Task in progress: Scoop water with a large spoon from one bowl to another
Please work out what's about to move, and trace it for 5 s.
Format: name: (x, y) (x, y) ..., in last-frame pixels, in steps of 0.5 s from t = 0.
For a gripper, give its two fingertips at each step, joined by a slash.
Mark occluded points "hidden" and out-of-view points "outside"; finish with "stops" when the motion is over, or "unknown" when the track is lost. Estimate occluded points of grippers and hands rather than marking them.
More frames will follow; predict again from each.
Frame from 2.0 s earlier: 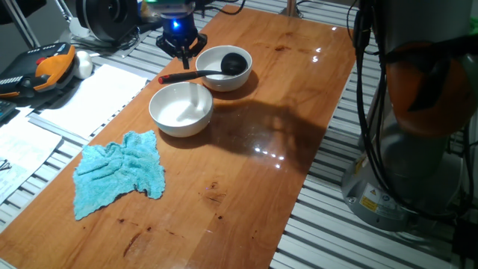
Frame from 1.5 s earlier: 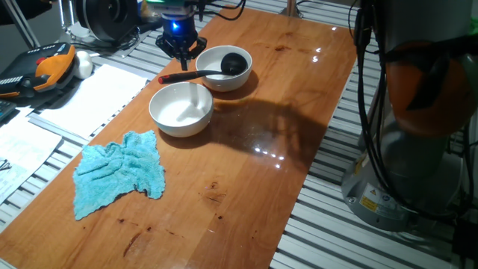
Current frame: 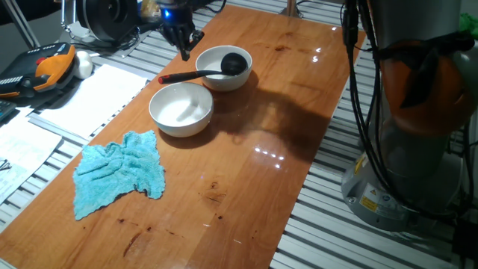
gripper: (185, 58)/(185, 58) (186, 58)/(186, 58) (188, 59)/(188, 59) (188, 60)/(188, 60) (189, 59)/(192, 61) (185, 58)/(196, 65) (182, 58)/(198, 68) (182, 60)/(199, 70) (184, 64)/(201, 74) (186, 67)/(203, 77) (187, 70)/(204, 81)

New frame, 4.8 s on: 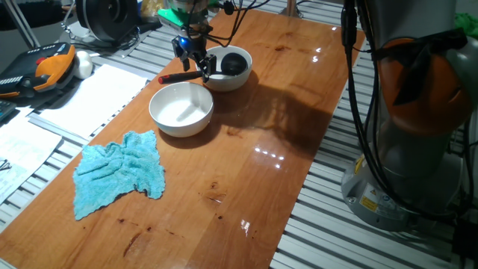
gripper: (187, 70)/(204, 80) (190, 75)/(202, 82) (190, 76)/(202, 84) (190, 78)/(201, 85) (189, 79)/(201, 86) (191, 82)/(200, 87) (192, 83)/(199, 88) (194, 84)/(200, 87) (196, 84)/(201, 87) (196, 82)/(202, 84) (196, 76)/(202, 79)

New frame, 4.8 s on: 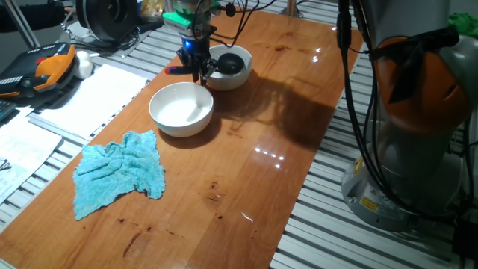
black ladle with red-tipped handle: (209, 66) (209, 64) (209, 62) (209, 60) (210, 59) (211, 57) (211, 57) stops
gripper: (196, 80)/(202, 82) (197, 76)/(202, 78) (198, 72)/(204, 75) (198, 70)/(204, 72) (201, 69)/(207, 71) (204, 65)/(210, 66) (204, 64)/(211, 65) stops

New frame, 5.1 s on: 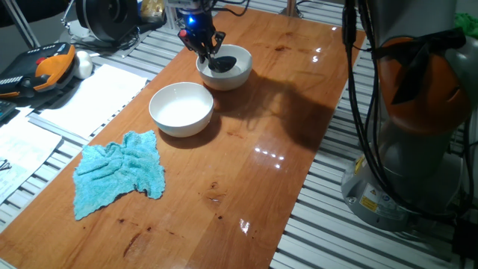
black ladle with red-tipped handle: (208, 55) (210, 57) (210, 60) (209, 61) (207, 58) (205, 53) (204, 51) (202, 49) (201, 47) (200, 45) (194, 42)
gripper: (203, 61)/(210, 61) (205, 64)/(211, 64) (205, 68)/(211, 68) (203, 69)/(209, 69) (202, 65)/(209, 66) (200, 60)/(207, 61) (197, 56)/(204, 58) (198, 55)/(204, 56) (197, 53)/(204, 55) (195, 52)/(202, 54) (189, 48)/(196, 50)

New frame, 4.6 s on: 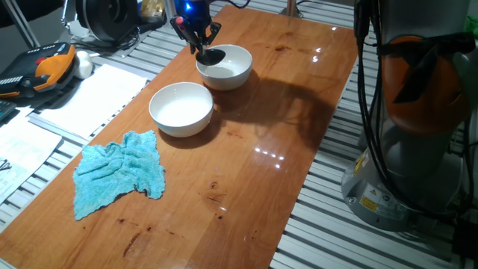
black ladle with red-tipped handle: (199, 44) (192, 41) (185, 39) (179, 40) (173, 43) (168, 50) (166, 58) (164, 66) (165, 72) (166, 78) (170, 87)
gripper: (195, 52)/(201, 53) (187, 48)/(194, 49) (180, 45)/(187, 47) (174, 46)/(181, 48) (168, 50)/(175, 52) (163, 56)/(170, 58) (161, 62)/(168, 64) (159, 73)/(166, 75) (159, 77)/(166, 79) (159, 84)/(167, 87) (163, 93)/(171, 95)

